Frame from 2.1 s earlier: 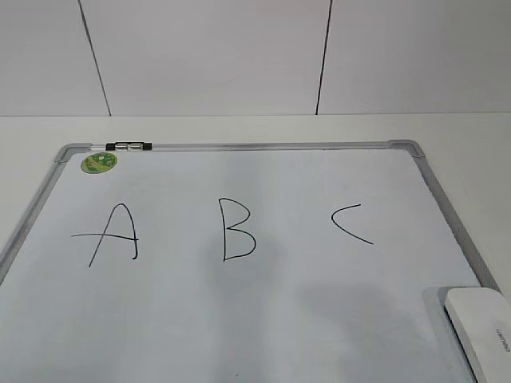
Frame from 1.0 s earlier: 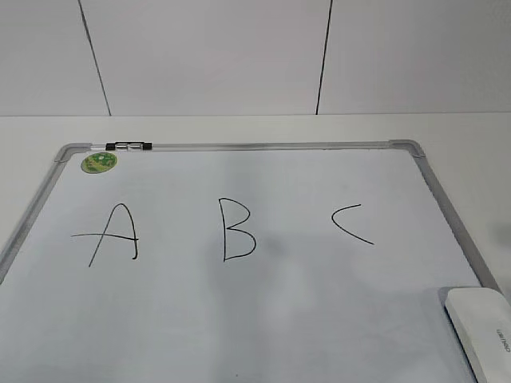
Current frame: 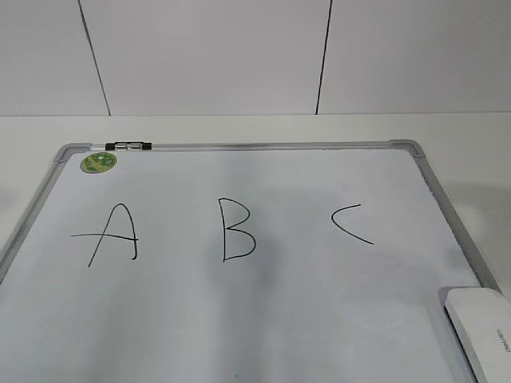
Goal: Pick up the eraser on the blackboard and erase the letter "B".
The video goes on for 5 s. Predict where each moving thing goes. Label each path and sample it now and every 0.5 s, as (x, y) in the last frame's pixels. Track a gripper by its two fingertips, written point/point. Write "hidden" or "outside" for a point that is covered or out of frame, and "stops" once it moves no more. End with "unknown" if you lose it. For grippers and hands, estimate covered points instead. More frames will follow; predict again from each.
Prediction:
robot's left gripper: outside outside outside/(17, 198) (37, 206)/(55, 209) (45, 214)/(63, 216) (49, 217)/(62, 219) (53, 217)/(59, 218) (55, 216)/(59, 217) (56, 215)/(60, 215) stops
robot's right gripper: outside outside outside outside outside outside outside outside outside (490, 339)/outside (482, 343)/outside

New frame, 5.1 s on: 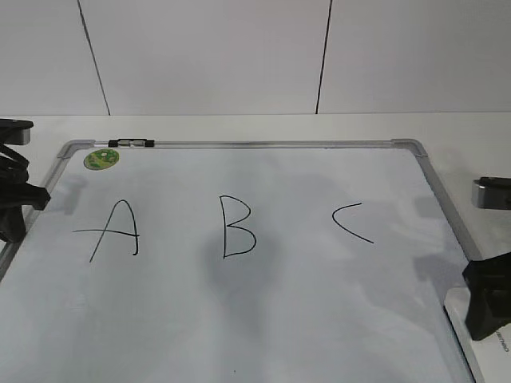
white board eraser: (491, 345) (491, 345) (491, 345) (491, 345) (491, 345) (491, 335) (490, 312) (490, 290) (419, 212) (326, 194) (278, 216)
robot's right gripper: (480, 342)/outside (475, 345)/outside (474, 347)/outside (470, 361)/outside (471, 362)/outside (472, 363)/outside (474, 365)/outside (473, 312)/outside (397, 194)/(449, 189) (297, 188)/(339, 179) (240, 221)/(278, 208)

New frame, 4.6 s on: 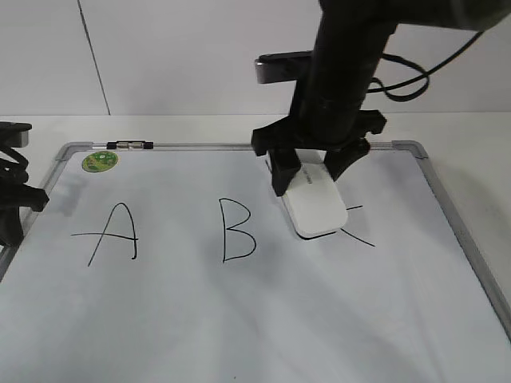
white board eraser: (307, 192) (271, 222) (258, 231) (239, 240) (221, 249) (237, 234) (268, 212) (255, 219) (228, 235) (200, 251) (210, 236)
robot's right gripper: (279, 189)/(320, 180) (238, 225)/(275, 212) (235, 232)/(270, 217) (201, 250)/(235, 229) (193, 259)/(225, 233) (209, 244)/(242, 222) (260, 208)/(293, 194) (249, 212)/(281, 196) (204, 234)/(238, 213) (161, 265)/(198, 240) (185, 247)/(220, 225)

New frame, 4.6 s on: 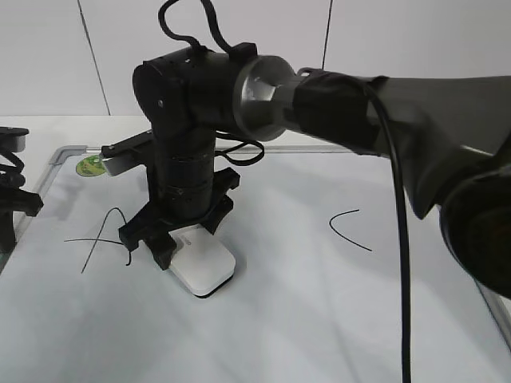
white board eraser: (192, 255) (216, 228) (240, 201) (264, 174) (356, 155) (435, 146) (452, 176) (447, 186) (447, 202) (442, 213) (440, 215)
robot's right gripper: (163, 264)/(200, 239) (209, 229)/(243, 211) (251, 201)/(284, 190) (243, 173)/(277, 164) (306, 134)/(347, 123) (406, 154)/(454, 146) (425, 174)/(472, 168) (424, 181)/(466, 181) (423, 199)/(464, 199) (421, 211)/(461, 210) (419, 210)/(460, 210)

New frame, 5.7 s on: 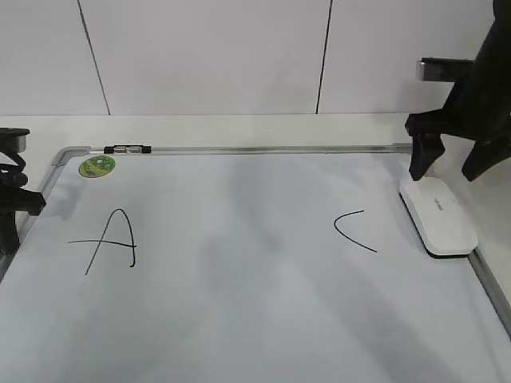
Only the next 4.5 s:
robot's left gripper: (54, 225)/(57, 226) (53, 227)/(56, 227) (45, 231)/(66, 233) (37, 183)/(66, 186) (23, 184)/(53, 188) outside/(10, 187) outside outside stops
robot's right gripper: (419, 177)/(469, 177) (426, 151)/(470, 152) (454, 90)/(502, 91) (490, 60)/outside outside outside outside stops

